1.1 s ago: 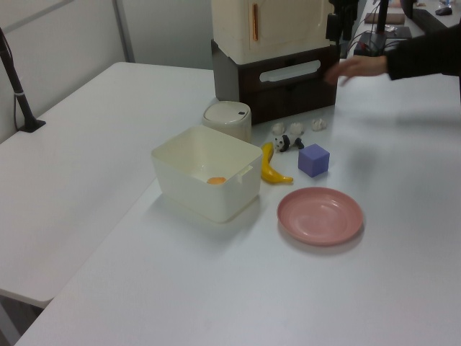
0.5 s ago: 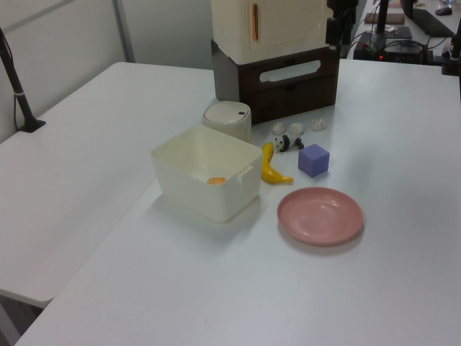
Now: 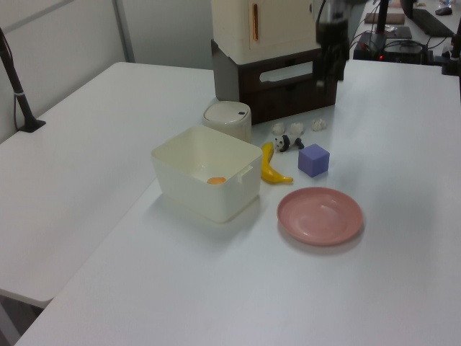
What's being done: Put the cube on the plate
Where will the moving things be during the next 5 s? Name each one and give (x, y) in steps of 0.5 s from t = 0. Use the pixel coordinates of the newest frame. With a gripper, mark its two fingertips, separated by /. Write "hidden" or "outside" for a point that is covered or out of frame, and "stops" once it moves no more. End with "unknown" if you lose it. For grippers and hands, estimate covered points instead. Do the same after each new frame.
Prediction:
purple cube: (314, 160) (313, 161) (311, 162) (311, 162) (314, 161) (312, 158) (302, 155) (288, 152) (286, 132) (291, 134) (300, 174)
gripper: (339, 80)/(324, 92) (324, 127)/(302, 139) (318, 157)/(298, 170) (318, 158)/(303, 169) (322, 149)/(306, 166) (334, 155)/(320, 175) (320, 156)/(312, 169) (304, 157)/(304, 158) (299, 138)/(299, 139) (315, 134)/(315, 135) (323, 175)/(323, 176)

